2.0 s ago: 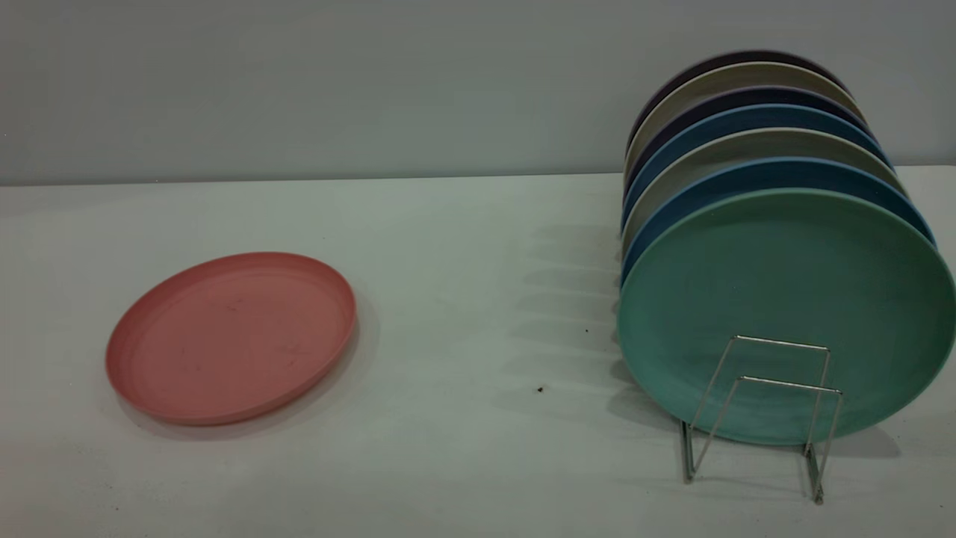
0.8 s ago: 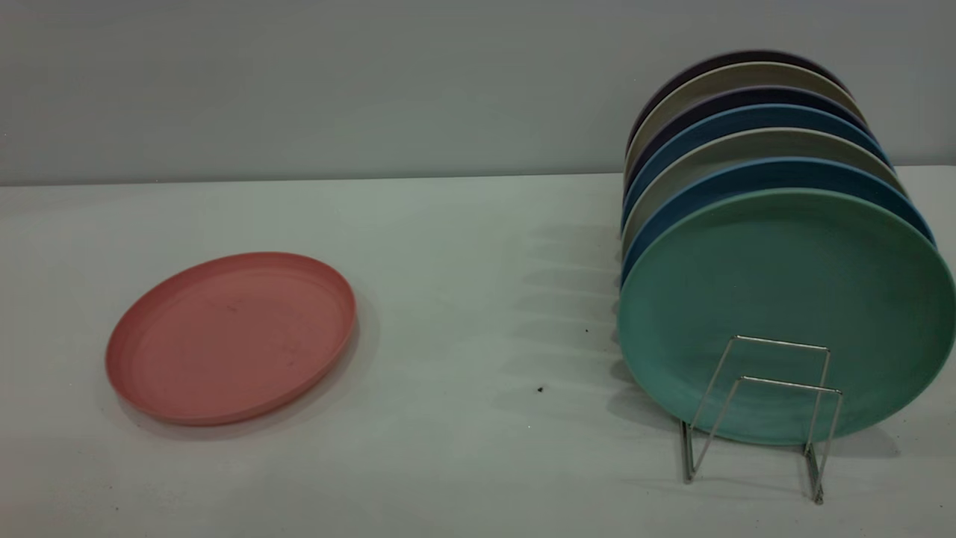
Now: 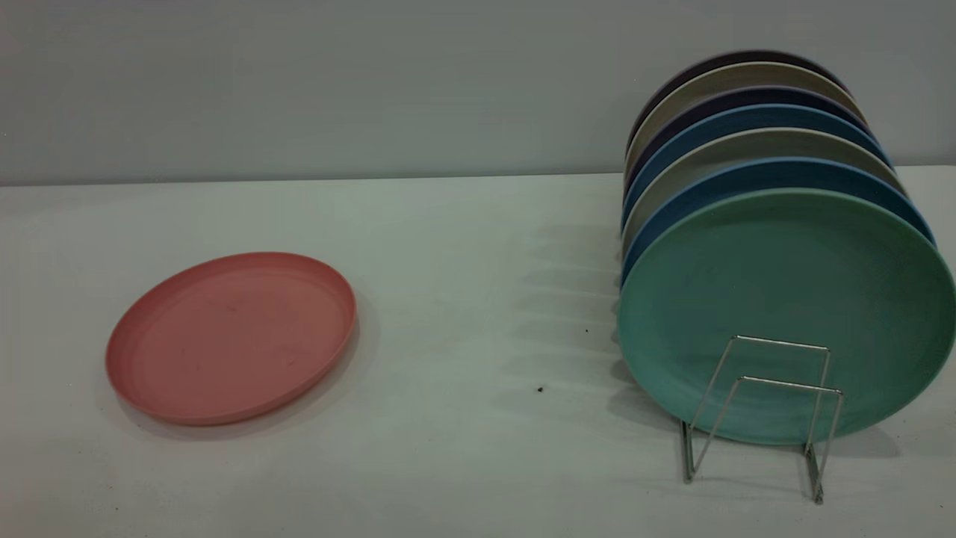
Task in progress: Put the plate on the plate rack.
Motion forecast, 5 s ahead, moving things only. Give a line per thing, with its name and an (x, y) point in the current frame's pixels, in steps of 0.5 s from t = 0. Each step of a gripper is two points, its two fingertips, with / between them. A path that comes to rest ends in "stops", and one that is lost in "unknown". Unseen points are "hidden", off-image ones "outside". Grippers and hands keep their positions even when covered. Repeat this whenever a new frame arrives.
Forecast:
robot's left gripper: outside outside outside outside/(22, 249) outside/(3, 253) (22, 295)/(79, 286) (64, 325)/(116, 315) (112, 337)/(156, 325) (109, 343)/(145, 336) (130, 348)/(160, 342) (147, 335)/(153, 335)
robot's right gripper: outside outside outside outside outside (938, 63)/outside (853, 43)/(890, 43) (735, 90)/(765, 91) (706, 102)/(734, 105) (706, 103)/(734, 104) (702, 109)/(728, 111)

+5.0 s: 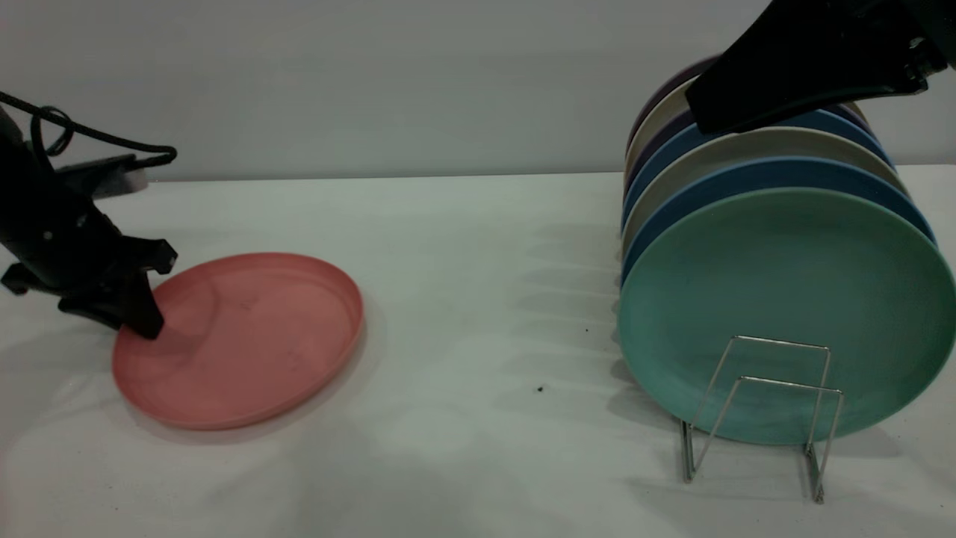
pink plate: (237, 341) (241, 299) (264, 285) (297, 327) (336, 352) (375, 376) (412, 365) (448, 353) (468, 354) (475, 367) (478, 356)
robot's left gripper: (148, 332)/(154, 331) (172, 254)/(174, 254) (189, 182)/(190, 183) (267, 231)/(267, 233) (321, 245)/(321, 246) (352, 245)/(352, 246) (381, 239)/(382, 240) (414, 220)/(414, 221) (416, 221)/(417, 224) (398, 221)/(417, 247) (255, 205)/(285, 208)
robot's right gripper: (702, 110)/(728, 112) (659, 52)/(682, 57) (601, 29)/(619, 38) (528, 114)/(547, 109) (530, 207)/(552, 197) (511, 223)/(536, 207) (523, 271)/(548, 251) (527, 292)/(548, 275) (538, 284)/(543, 281) (542, 292)/(546, 288) (543, 275)/(546, 271)

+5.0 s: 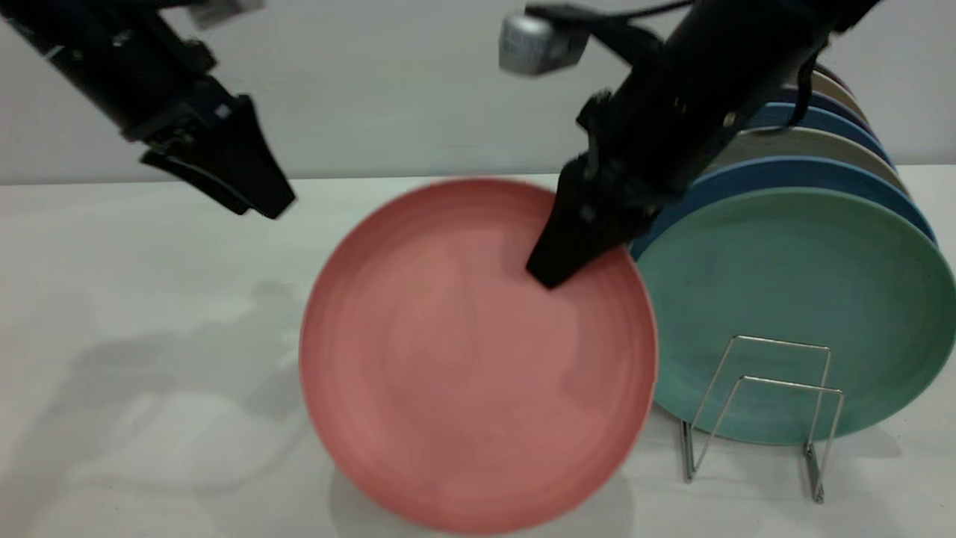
pink plate: (478, 356) (539, 324) (634, 318) (728, 284) (756, 233) (783, 183) (794, 185) (796, 218) (795, 248) (782, 294) (774, 320)
robot's left gripper: (255, 205)/(285, 208) (204, 181)/(240, 174) (164, 205)/(208, 196) (137, 219)/(185, 211) (138, 214)/(187, 207) (140, 208)/(188, 202) stops
robot's right gripper: (543, 275)/(546, 271) (596, 222)/(599, 218) (662, 209)/(664, 201) (742, 180)/(744, 171) (767, 106)/(768, 95) (797, 65)/(798, 55) (823, 101)/(823, 89) (812, 112)/(813, 101) (808, 151)/(809, 140) (793, 201)/(795, 189) (787, 228)/(790, 212)

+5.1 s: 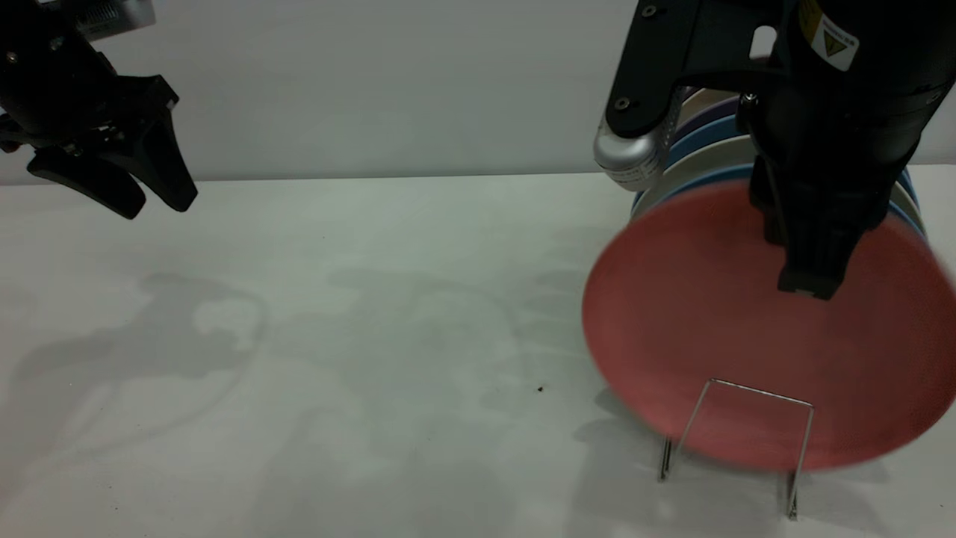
pink plate: (772, 324) (775, 365) stops
robot's left gripper: (141, 205)/(189, 199) (141, 206)/(189, 199) (139, 200)/(185, 195) (79, 44)/(129, 39) outside outside outside outside outside outside outside
robot's right gripper: (786, 236)/(790, 212) (792, 257)/(803, 208) (820, 154)/(848, 106) outside outside outside outside outside outside stops

